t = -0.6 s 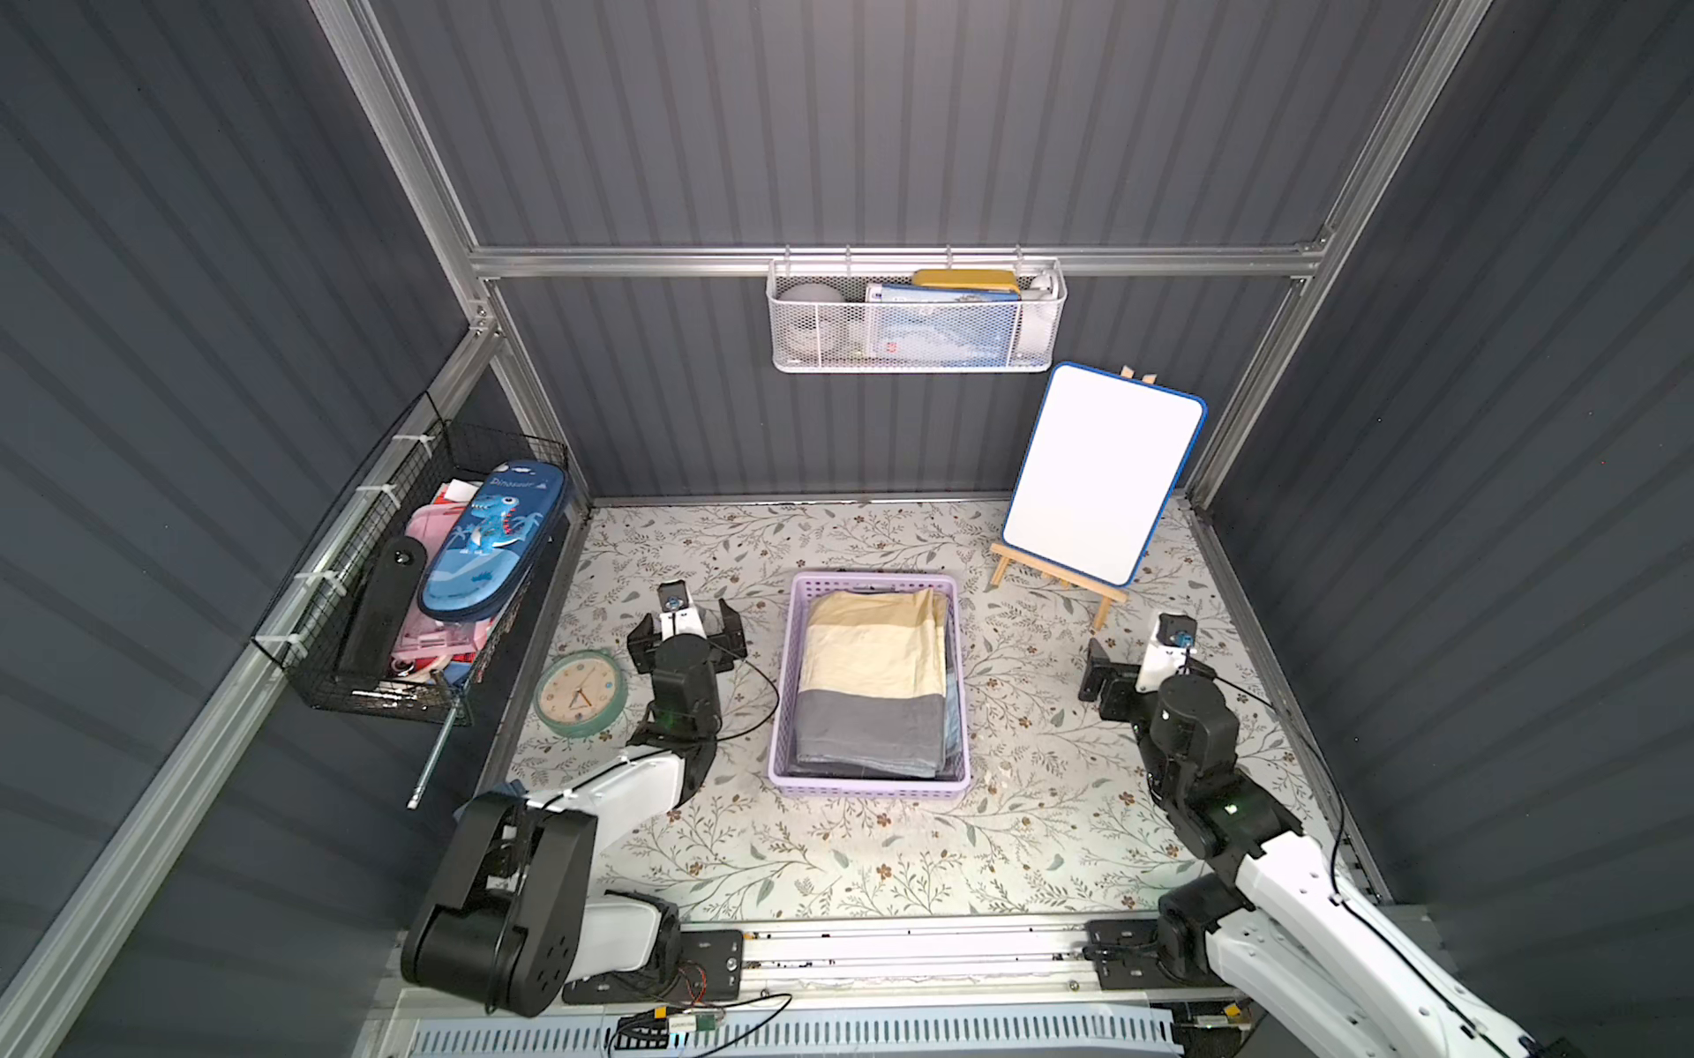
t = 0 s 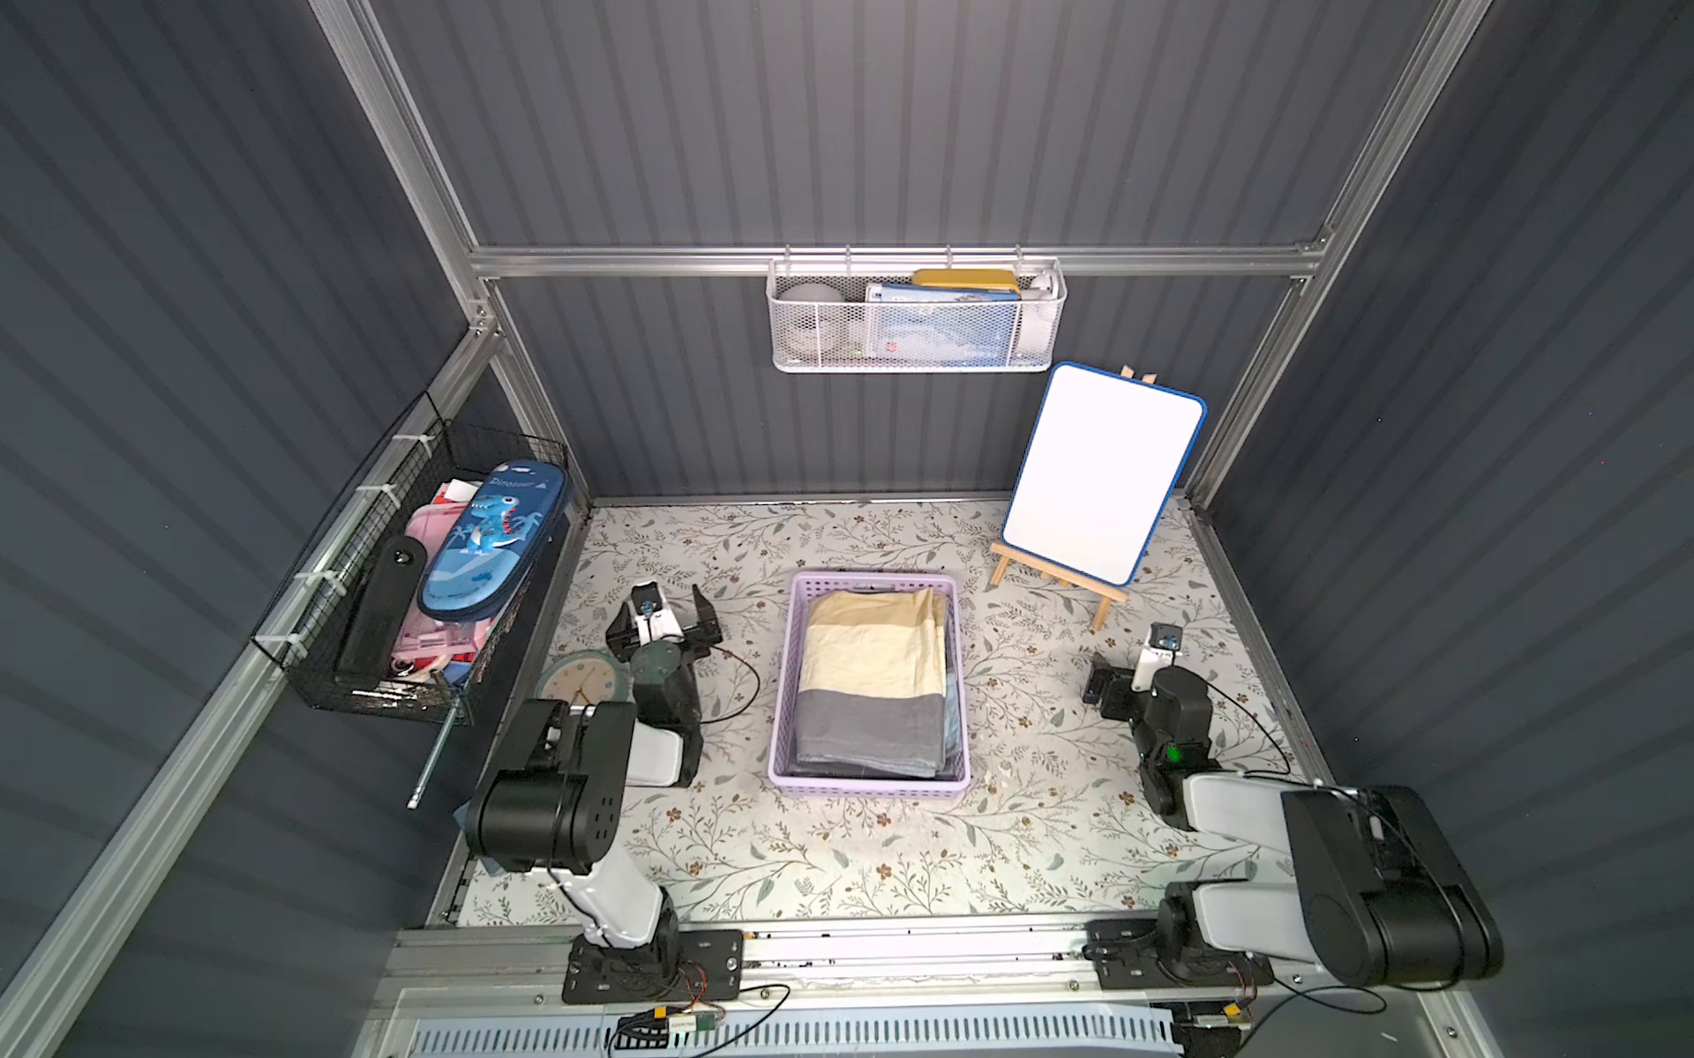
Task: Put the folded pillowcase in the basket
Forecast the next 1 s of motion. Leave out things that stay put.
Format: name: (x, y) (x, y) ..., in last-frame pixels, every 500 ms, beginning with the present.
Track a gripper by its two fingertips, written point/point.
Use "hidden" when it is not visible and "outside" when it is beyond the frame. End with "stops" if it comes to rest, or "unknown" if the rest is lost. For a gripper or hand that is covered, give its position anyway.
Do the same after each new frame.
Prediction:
robot's right gripper: (1097, 658)/(1162, 663) (1087, 624)/(1148, 629) (1086, 629)/(1148, 634)

